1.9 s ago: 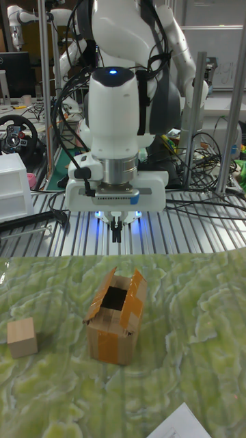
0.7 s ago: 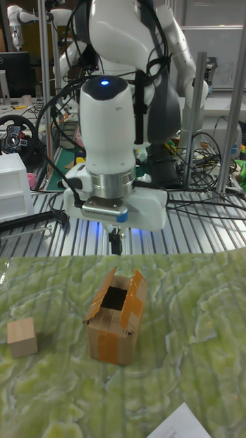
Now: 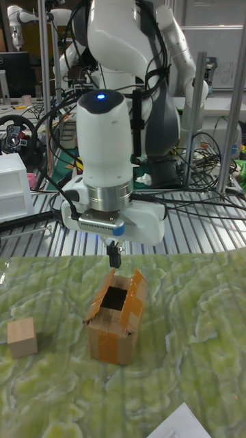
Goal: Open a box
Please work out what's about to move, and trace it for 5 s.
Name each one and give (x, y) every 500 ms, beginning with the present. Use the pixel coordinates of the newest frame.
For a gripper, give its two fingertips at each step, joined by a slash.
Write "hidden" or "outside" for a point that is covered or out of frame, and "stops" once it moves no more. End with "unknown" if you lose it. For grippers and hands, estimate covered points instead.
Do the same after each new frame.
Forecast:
robot gripper: (112, 266)/(117, 267) (112, 267)/(117, 268) (112, 268)/(118, 269) (112, 274)/(117, 275) (111, 287)/(116, 289) (113, 295)/(118, 297) (112, 298)/(117, 299) (110, 299)/(115, 300) (104, 294)/(109, 296) (99, 290)/(104, 291) (95, 290)/(100, 292)

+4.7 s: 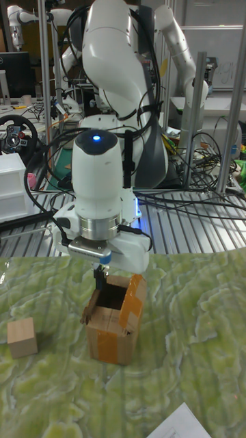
robot gripper: (98, 289)/(103, 290) (93, 291)/(98, 293) (88, 293)/(93, 295) (87, 295)/(92, 296) (87, 299)/(92, 300) (88, 302)/(93, 303) (89, 298)/(94, 299) (94, 296)/(99, 297) (104, 295)/(109, 297) (113, 296)/(118, 297) (123, 298)/(128, 299)

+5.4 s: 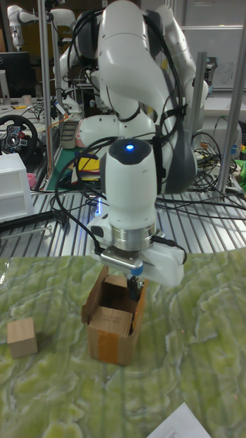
robot gripper: (131, 299)/(136, 301) (142, 302)/(147, 304) (144, 307)/(149, 309) (144, 311)/(149, 313) (144, 316)/(149, 318) (140, 313)/(145, 315) (135, 308)/(139, 310) (129, 303)/(134, 304) (126, 306)/(131, 307) (121, 309)/(126, 310) (118, 316)/(123, 318)

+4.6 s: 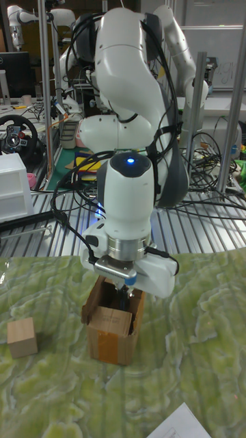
robot gripper: (120, 309)/(125, 311) (117, 318)/(122, 320) (114, 326)/(120, 328) (113, 334)/(118, 336) (112, 341)/(118, 343) (112, 348)/(118, 351) (114, 339)/(119, 341) (116, 326)/(121, 328) (118, 317)/(123, 319) (120, 310)/(125, 312) (120, 305)/(125, 307)

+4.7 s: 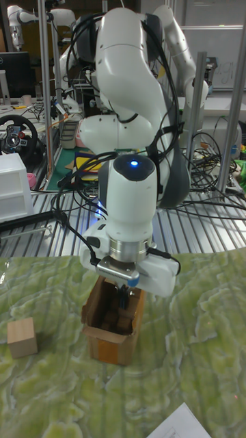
robot gripper: (120, 307)/(125, 309) (120, 304)/(125, 306) (120, 301)/(125, 302) (120, 297)/(124, 298) (119, 289)/(124, 291) (119, 292)/(124, 293) (120, 297)/(124, 298) (120, 296)/(124, 298) (119, 293)/(124, 295) (120, 287)/(124, 289) (121, 280)/(125, 281)

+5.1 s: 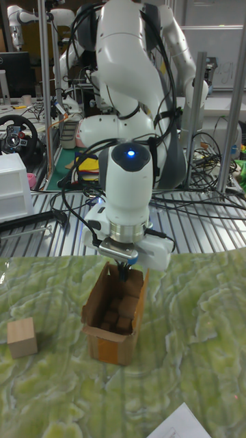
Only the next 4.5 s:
robot gripper: (121, 280)/(125, 281) (122, 277)/(126, 278) (123, 273)/(128, 275) (123, 272)/(128, 274) (123, 272)/(128, 274) (123, 272)/(128, 274) (124, 273)/(128, 275) (125, 275)/(129, 277) (126, 277)/(131, 278) (126, 278)/(131, 279)

